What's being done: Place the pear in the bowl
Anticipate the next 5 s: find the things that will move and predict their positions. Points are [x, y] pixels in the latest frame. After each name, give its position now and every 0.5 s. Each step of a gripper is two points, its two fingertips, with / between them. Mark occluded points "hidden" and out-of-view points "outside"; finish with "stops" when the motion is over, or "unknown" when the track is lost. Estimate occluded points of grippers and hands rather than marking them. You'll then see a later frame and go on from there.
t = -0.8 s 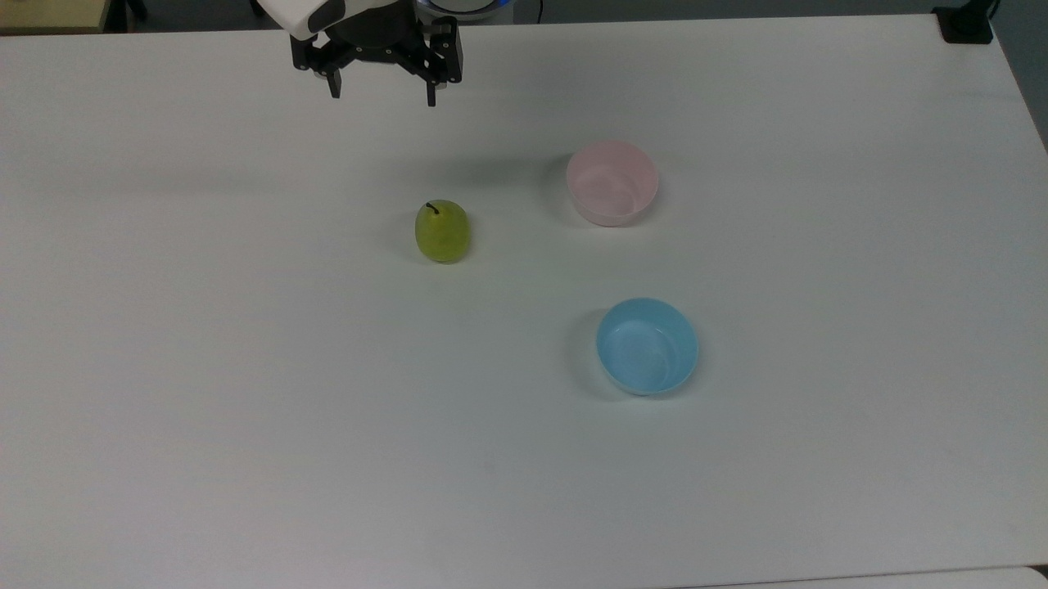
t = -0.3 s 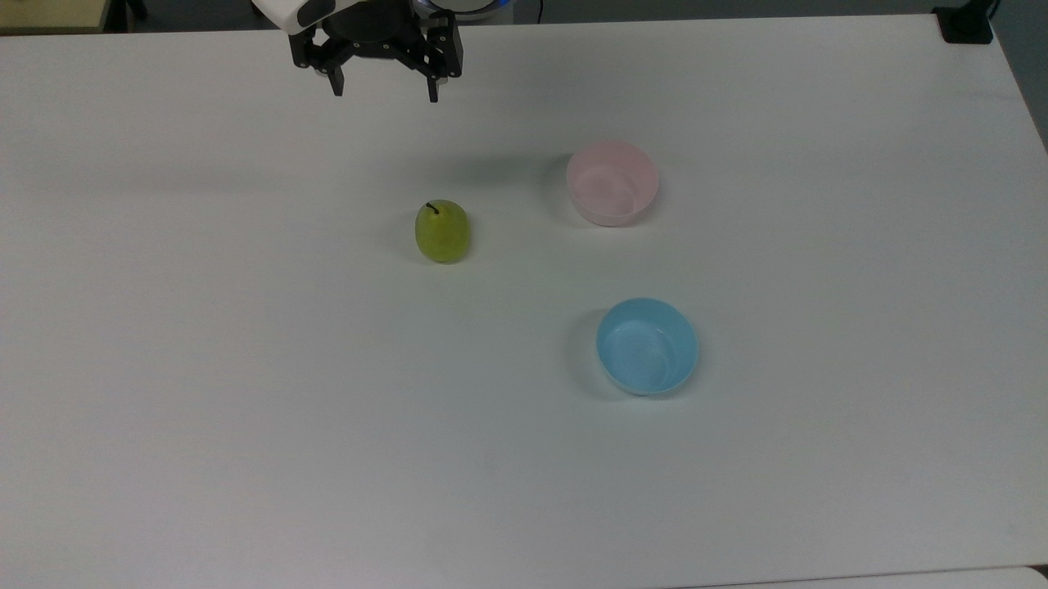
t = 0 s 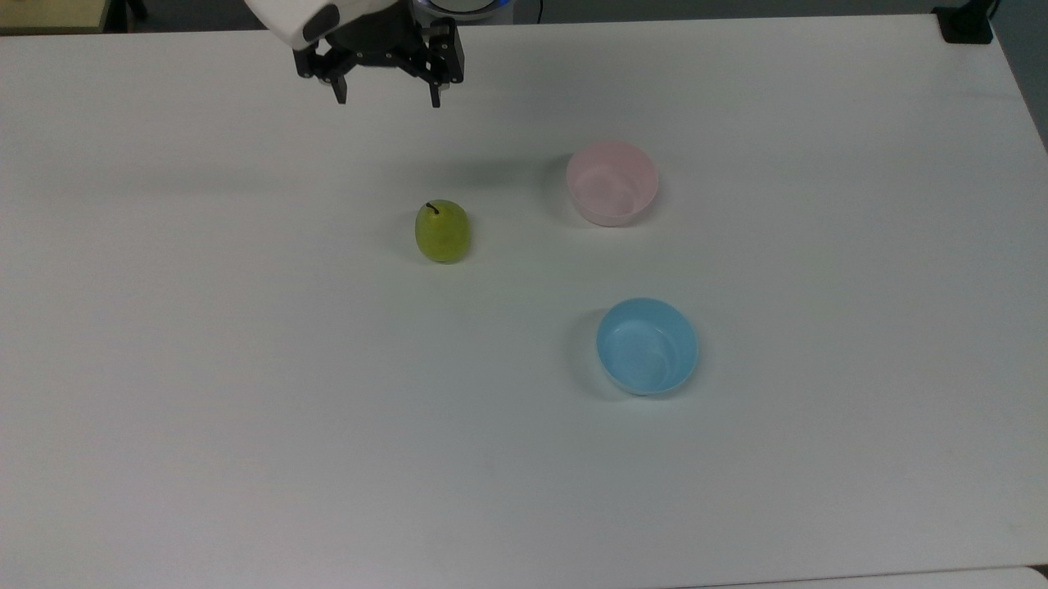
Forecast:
green pear: [442, 232] [442, 232] [442, 232] [442, 232] [439, 213] [452, 165] [596, 144] [621, 164] [619, 179] stops
gripper: [350, 94]/[434, 99] [364, 150]/[441, 143] [391, 199]/[461, 188] [413, 231]/[477, 221] [409, 219]/[463, 211] [417, 166]/[478, 159] [568, 153]/[626, 142] [604, 173]/[656, 161] [599, 189]/[650, 177] [592, 180]/[657, 166] [511, 119]/[590, 114]

